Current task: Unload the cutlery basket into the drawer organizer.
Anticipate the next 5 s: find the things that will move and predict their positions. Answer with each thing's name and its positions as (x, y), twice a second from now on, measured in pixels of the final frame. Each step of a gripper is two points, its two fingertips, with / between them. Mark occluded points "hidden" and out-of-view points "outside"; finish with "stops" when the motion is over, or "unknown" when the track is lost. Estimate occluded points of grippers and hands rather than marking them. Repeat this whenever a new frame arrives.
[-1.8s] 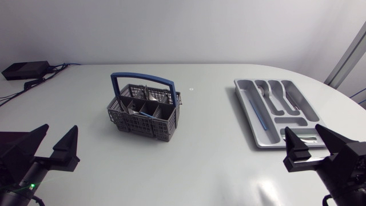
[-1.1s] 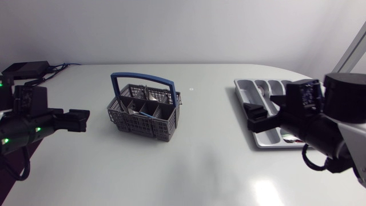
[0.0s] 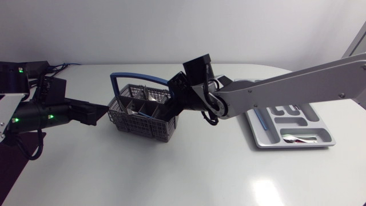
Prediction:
grey cutlery basket with blue handle: (145, 110) (156, 119) (169, 126) (170, 124) (172, 120) stops
silver fork: (138, 117) (150, 128) (163, 134) (166, 133) (171, 131) (171, 130) (171, 129) (172, 128) (174, 122) (180, 117) (193, 127)
silver fork: (150, 104) (163, 113) (176, 119) (176, 117) (178, 113) (178, 112) (178, 112) (178, 112) (178, 111) (178, 111) hidden
blue chopstick: (153, 118) (167, 130) (184, 138) (187, 136) (192, 132) (193, 130) (193, 129) (193, 129) (193, 129) (193, 128) hidden
robot's left gripper: (90, 103)/(111, 108) (96, 105)/(116, 111) (111, 123)/(125, 128) (132, 125)/(138, 129) (132, 124)/(138, 129) (121, 101)/(134, 116) (152, 110)/(158, 132) (170, 118)/(170, 126) (171, 101)/(171, 101) (168, 89)/(168, 89) (165, 106)/(165, 106)
robot's right gripper: (165, 103)/(172, 98) (190, 116)/(193, 113) (219, 128)/(229, 117) (210, 135)/(213, 132) (207, 121)/(209, 118) (218, 128)/(233, 113) (211, 148)/(224, 126) (211, 156)/(223, 133) (211, 159)/(223, 136) (212, 158)/(223, 135) (221, 145)/(236, 115)

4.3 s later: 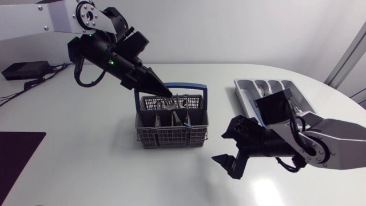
silver fork: (175, 113) (188, 123) (200, 134) (218, 133) (242, 115) (267, 98) (285, 87) (283, 90) (277, 97) stops
robot's left gripper: (171, 96)/(171, 96) (152, 70)/(152, 70) (192, 122)/(192, 122) (207, 133)/(207, 133) (205, 104)/(208, 123) (182, 74)/(194, 91) (179, 91)/(191, 107) (169, 89)/(186, 109) (164, 88)/(181, 107) (156, 83)/(174, 101) (154, 91)/(172, 109)
robot's right gripper: (212, 160)/(223, 138) (218, 151)/(231, 125) (214, 152)/(227, 119) (205, 141)/(209, 129) (208, 145)/(208, 145) (262, 112)/(262, 112) (290, 88)/(290, 88) (284, 92)/(284, 92) (277, 97)/(284, 96) (262, 86)/(276, 82) (206, 95)/(221, 87)

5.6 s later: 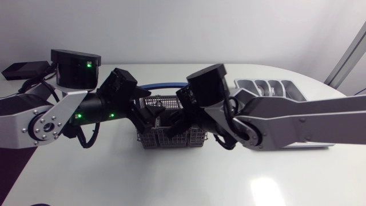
silver fork: (178, 111) hidden hidden hidden (170, 103) (221, 89) (273, 82) (294, 87) (285, 94) (278, 99) (276, 98)
robot's left gripper: (152, 92)/(167, 109) (150, 92)/(165, 109) (150, 95)/(165, 111) (151, 98)/(165, 115) (148, 97)/(164, 115) (155, 99)/(169, 121) (156, 107)/(170, 130) (155, 106)/(168, 131) (155, 112)/(167, 138) (155, 113)/(167, 139) (168, 120)/(179, 146)
robot's right gripper: (172, 116)/(185, 107) (171, 108)/(184, 101) (178, 99)/(179, 98) (171, 99)/(171, 99) (159, 88)/(159, 87) (191, 86)/(191, 86) (279, 74)/(279, 74) (286, 68)/(286, 68) (281, 80)/(281, 80) (277, 83)/(281, 84) (272, 80)/(286, 81)

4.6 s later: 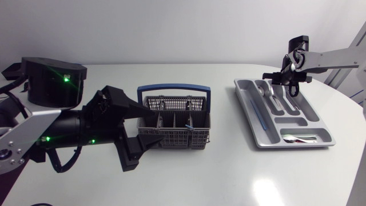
blue chopstick: (194, 129) (194, 129) (194, 129) (194, 129) (196, 122) (196, 116) (202, 118) (204, 121) (210, 121) (248, 105) (263, 101)
robot's left gripper: (155, 113)/(167, 139) (172, 118)/(183, 143) (184, 117)/(193, 137) (189, 119)/(194, 129) (192, 118)/(193, 119) (189, 83)/(189, 84) (198, 94)/(198, 95) (196, 96)/(196, 97) (193, 72)/(204, 79) (136, 27)/(154, 28) (113, 80)/(131, 92)
robot's right gripper: (276, 84)/(281, 85) (269, 87)/(284, 86) (254, 111)/(269, 108) (249, 115)/(264, 111) (245, 118)/(260, 112) (238, 124)/(252, 115) (201, 129)/(214, 110) (198, 126)/(203, 118) (201, 132)/(202, 131) (249, 103)/(250, 103) (261, 100)/(262, 100)

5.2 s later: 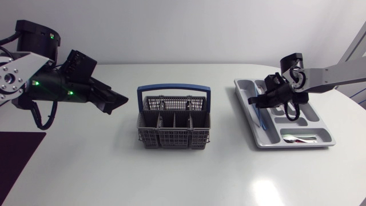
blue chopstick: (258, 104) (258, 115) stops
robot's left gripper: (111, 88)/(129, 101) (113, 103)/(130, 116) (124, 114)/(139, 128) (129, 116)/(143, 131) (130, 112)/(144, 127) (128, 110)/(144, 125) (101, 98)/(120, 111) (78, 93)/(102, 109) (61, 91)/(91, 106) (47, 107)/(81, 117) (48, 126)/(80, 129)
robot's right gripper: (257, 107)/(257, 107) (253, 107)/(264, 107) (215, 113)/(233, 107) (212, 117)/(229, 110) (212, 117)/(230, 110) (212, 117)/(230, 110) (232, 110)/(255, 101) (265, 103)/(293, 95) (292, 102)/(327, 94) (292, 117)/(328, 110) (290, 125)/(324, 122)

